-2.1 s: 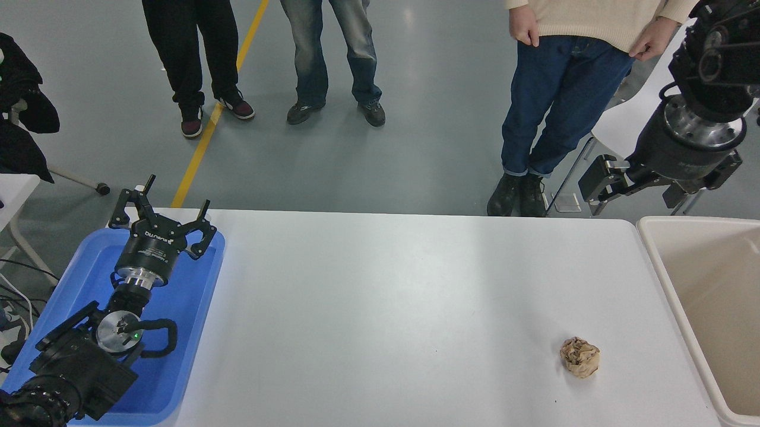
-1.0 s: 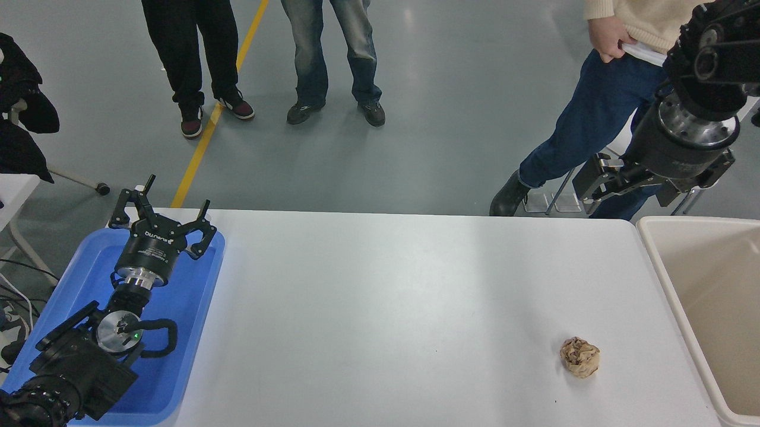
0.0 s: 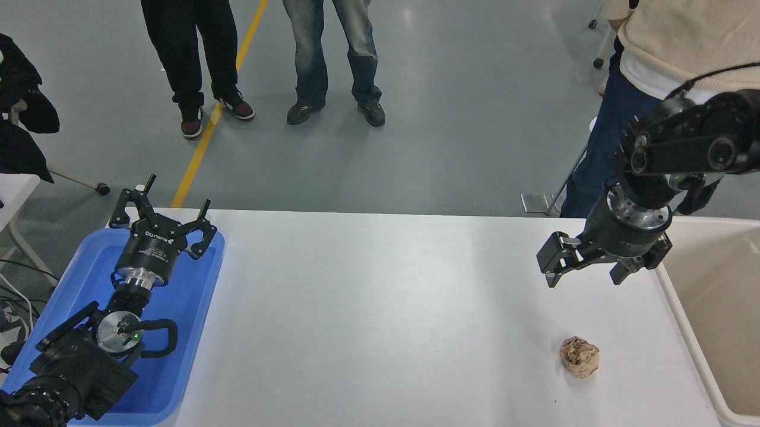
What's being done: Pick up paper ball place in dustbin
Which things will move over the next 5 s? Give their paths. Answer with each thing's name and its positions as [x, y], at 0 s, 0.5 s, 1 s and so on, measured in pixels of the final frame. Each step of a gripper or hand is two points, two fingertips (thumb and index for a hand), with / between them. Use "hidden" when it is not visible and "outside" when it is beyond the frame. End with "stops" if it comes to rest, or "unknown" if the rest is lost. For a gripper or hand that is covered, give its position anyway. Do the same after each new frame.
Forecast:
crumpled brown paper ball: [581, 357] [581, 357] [581, 357] [581, 357] [581, 357] [581, 358] [582, 358] [584, 359] [592, 359] [601, 350] [609, 293]
left hand: [625, 32]/[617, 36] [614, 70]/[606, 74] [620, 102]/[609, 98] [626, 86]/[614, 88] [623, 100]/[612, 102] [614, 80]/[606, 83] [604, 85]/[597, 87] [611, 76]/[600, 81] [607, 80]/[597, 89] [586, 109]/[581, 116] [581, 111]/[576, 118]
right hand: outside outside [742, 132]/[753, 140] outside outside outside [728, 123]/[735, 130] [701, 134]/[709, 140] [700, 132]/[709, 147] [697, 127]/[709, 150] outside
robot's right gripper: [555, 286]/[615, 284] [560, 332]/[614, 326] [564, 350]/[616, 346] [566, 358]/[617, 358] [561, 356]/[612, 357] [564, 354]/[614, 356] [568, 360]/[606, 362] [585, 363]/[585, 363] [594, 367]/[594, 367] [600, 354]/[600, 354] [606, 287]/[606, 287]

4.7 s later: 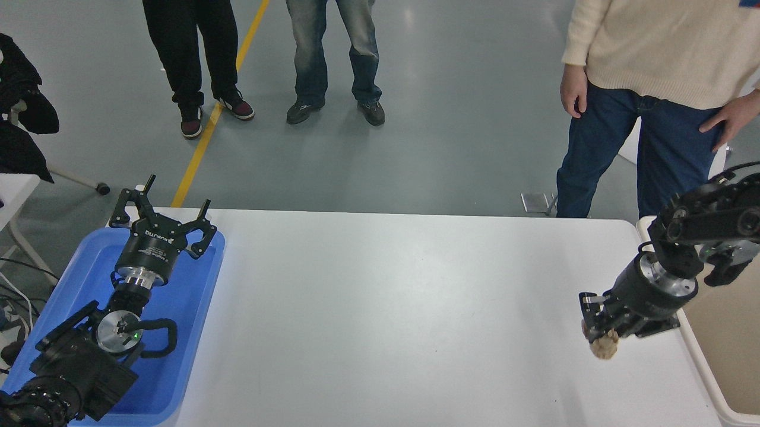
crumpled brown paper ball: [602, 339] [614, 263] [638, 227] hidden hidden hidden [758, 357] [759, 342] [759, 336] hidden hidden
right hand: [699, 130]/[714, 151] outside outside [710, 145]/[712, 159] [703, 145]/[706, 160] stops
robot's right gripper: [599, 336]/[599, 336] [613, 261]/[613, 261] [638, 231]/[638, 231] outside outside outside outside outside outside outside outside

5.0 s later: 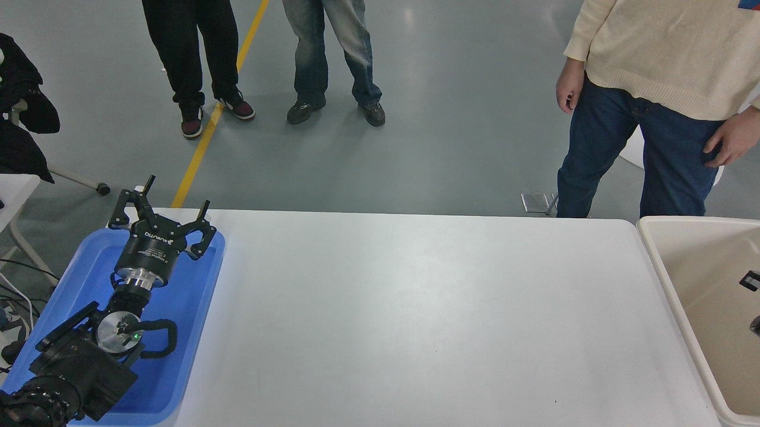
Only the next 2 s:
robot's right gripper: outside outside [750, 246]/outside [698, 205]/[679, 249] [634, 173]/[597, 208]

